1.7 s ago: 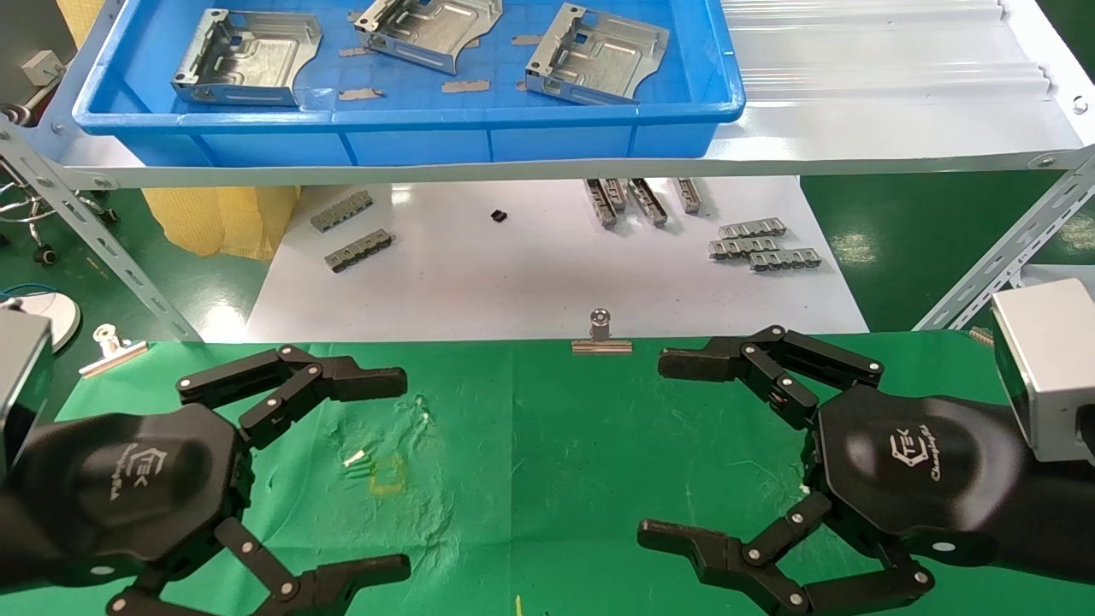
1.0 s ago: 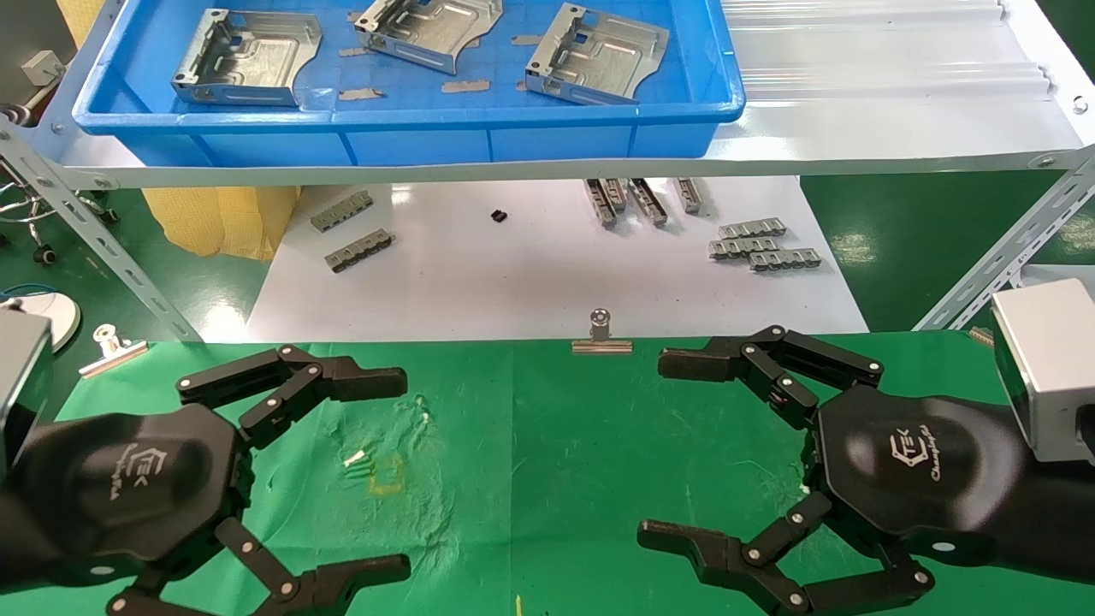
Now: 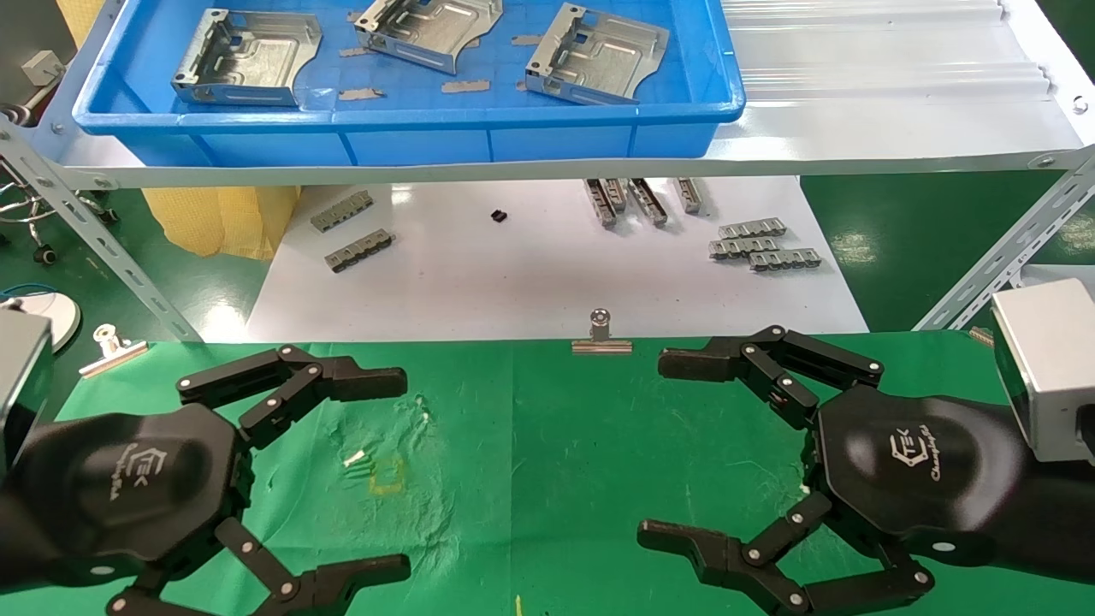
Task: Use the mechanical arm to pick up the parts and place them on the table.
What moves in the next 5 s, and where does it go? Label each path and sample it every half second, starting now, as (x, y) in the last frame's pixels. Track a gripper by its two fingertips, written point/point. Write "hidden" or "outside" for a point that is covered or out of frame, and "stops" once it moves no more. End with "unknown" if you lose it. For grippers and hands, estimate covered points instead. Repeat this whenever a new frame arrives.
silver metal bracket: (429, 24) (429, 24) (429, 24) (429, 24) (429, 24) (429, 24) (429, 24) (429, 24) (431, 24) (438, 26) (455, 9)
robot's left gripper: (400, 541)/(398, 393) (400, 541)/(398, 393) (400, 541)/(398, 393) (400, 541)/(398, 393) (401, 541)/(398, 392) (433, 292)/(407, 179) outside outside outside outside outside
robot's right gripper: (649, 535)/(658, 360) (649, 535)/(658, 360) (645, 529)/(655, 363) (631, 501)/(640, 380) (620, 459)/(624, 411) (619, 440)/(620, 429) (619, 439)/(620, 430) (619, 439)/(620, 430) (619, 439)/(620, 430) (619, 439)/(620, 430) (619, 452)/(622, 417)

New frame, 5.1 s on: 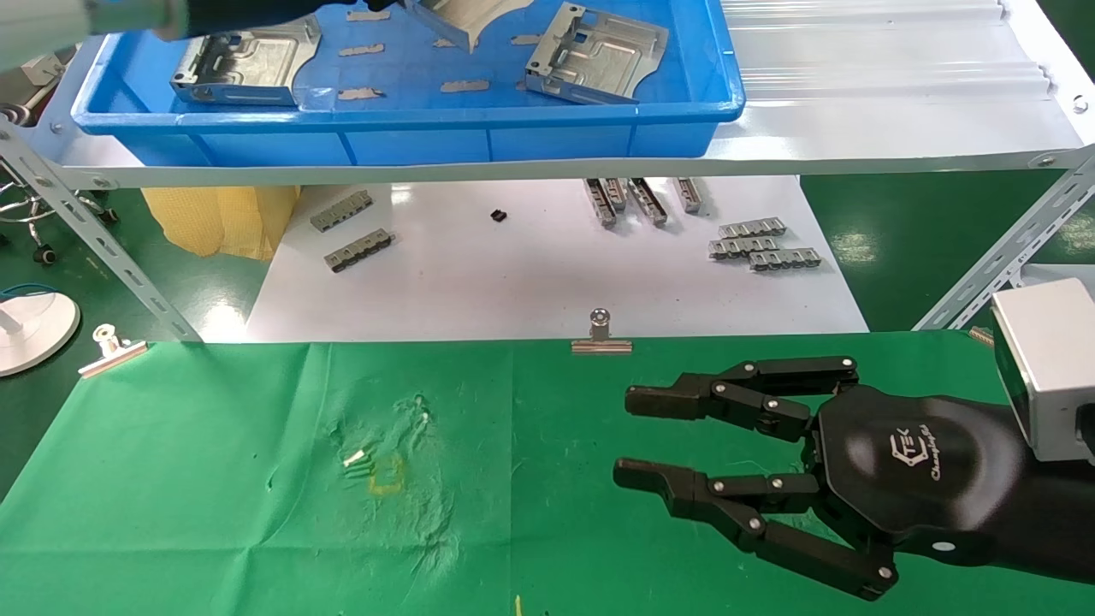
silver metal bracket: (460, 2) (501, 70) (442, 306) (391, 487) stops
robot's left gripper: outside outside (405, 297)/(403, 283) (388, 421)/(388, 409) (386, 422)/(387, 408) (400, 420)/(396, 385) (397, 426)/(387, 363) (402, 422)/(385, 341) (404, 423)/(386, 332) (402, 453)/(388, 343) (400, 534)/(397, 388)
robot's right gripper: (620, 457)/(624, 413) (630, 499)/(639, 382) (645, 528)/(654, 364) stops

